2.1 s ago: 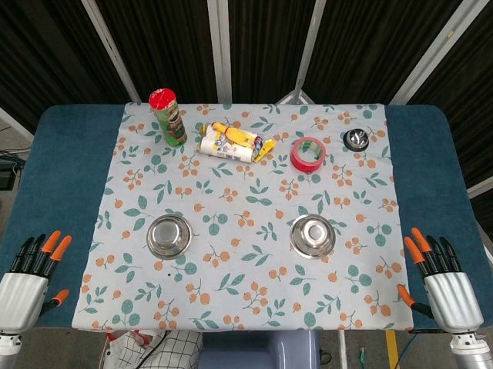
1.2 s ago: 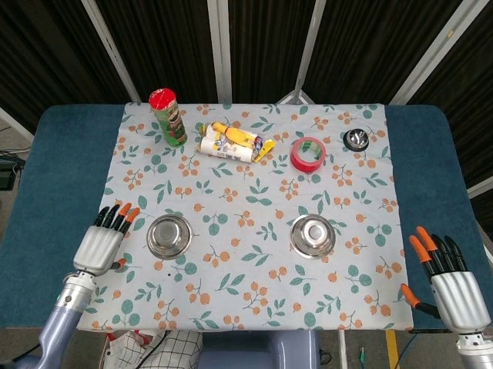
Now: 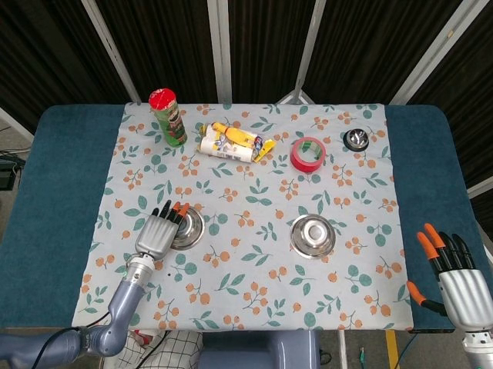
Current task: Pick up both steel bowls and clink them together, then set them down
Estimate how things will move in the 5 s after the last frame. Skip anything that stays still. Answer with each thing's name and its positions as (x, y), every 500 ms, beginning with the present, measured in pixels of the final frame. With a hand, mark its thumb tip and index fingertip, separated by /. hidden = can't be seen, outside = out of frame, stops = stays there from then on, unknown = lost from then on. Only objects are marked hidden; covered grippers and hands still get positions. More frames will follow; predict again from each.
steel bowl: (183, 228) (191, 231) (193, 232) (195, 232) (193, 230) (174, 220) (146, 206) (133, 202) (130, 202) (129, 202) (123, 200)
left robot hand: (174, 246)/(188, 204) (180, 250)/(198, 205) (185, 253)/(206, 207) (189, 254)/(208, 212) (187, 251)/(205, 212) (171, 242)/(187, 199) (145, 231)/(155, 185) (134, 228)/(143, 181) (131, 227)/(140, 180) (130, 227)/(138, 179) (124, 225)/(131, 179)
right robot hand: (408, 282)/(418, 233) (410, 282)/(421, 232) (412, 281)/(424, 232) (414, 281)/(426, 232) (413, 280)/(424, 231) (395, 276)/(400, 228) (354, 272)/(347, 227) (324, 264)/(314, 222) (317, 256)/(305, 214) (307, 254)/(294, 213) (306, 253)/(293, 213)

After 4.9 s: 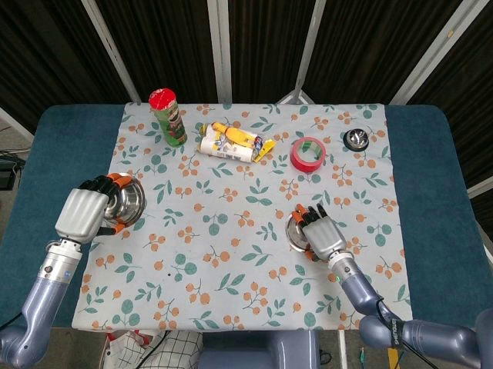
steel bowl: (122, 200) (126, 201) (127, 202) (142, 206) (171, 212) (197, 218) (216, 224) (224, 227) (220, 226) (216, 224) (230, 229)
steel bowl: (307, 231) (312, 233) (312, 230) (308, 220) (301, 213) (280, 216) (258, 222) (248, 227) (259, 226) (275, 220) (253, 227)
left robot hand: (124, 225)/(131, 178) (127, 227)/(135, 180) (129, 228)/(136, 181) (143, 231)/(152, 185) (170, 239)/(181, 193) (194, 244)/(207, 201) (213, 249)/(227, 208) (223, 252)/(237, 212) (218, 252)/(232, 211) (212, 250)/(228, 209) (226, 254)/(243, 217)
right robot hand: (305, 253)/(293, 212) (314, 253)/(298, 215) (316, 249)/(301, 211) (307, 239)/(302, 198) (295, 229)/(300, 188) (275, 228)/(278, 192) (253, 235)/(256, 199) (241, 241)/(247, 204) (251, 239)/(257, 203) (268, 232)/(273, 198) (246, 243)/(250, 205)

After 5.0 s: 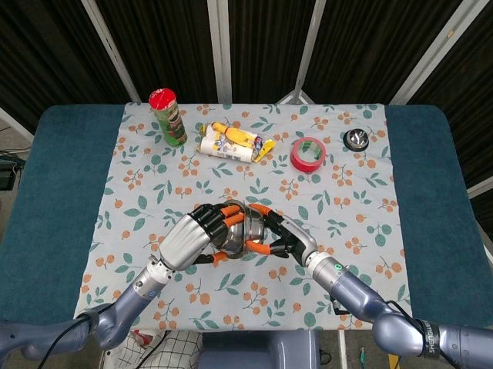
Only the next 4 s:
steel bowl: (230, 229) (230, 229) (221, 227) (209, 228) (192, 226) (182, 231) (182, 239) (185, 242) (186, 244)
steel bowl: (253, 227) (248, 229) (274, 216) (300, 209) (306, 227) (301, 246) (298, 250) (295, 255) (293, 257)
left robot hand: (226, 254)/(243, 217) (225, 253)/(243, 216) (217, 252)/(236, 213) (206, 253)/(224, 212) (189, 250)/(207, 208) (181, 254)/(196, 213) (180, 262)/(194, 219) (178, 264)/(195, 215) (177, 263)/(195, 210)
right robot hand: (246, 243)/(250, 205) (241, 246)/(247, 207) (267, 231)/(273, 194) (294, 230)/(297, 187) (308, 249)/(296, 209) (308, 268)/(286, 234) (303, 274)/(283, 239) (298, 284)/(283, 245) (298, 283)/(285, 241)

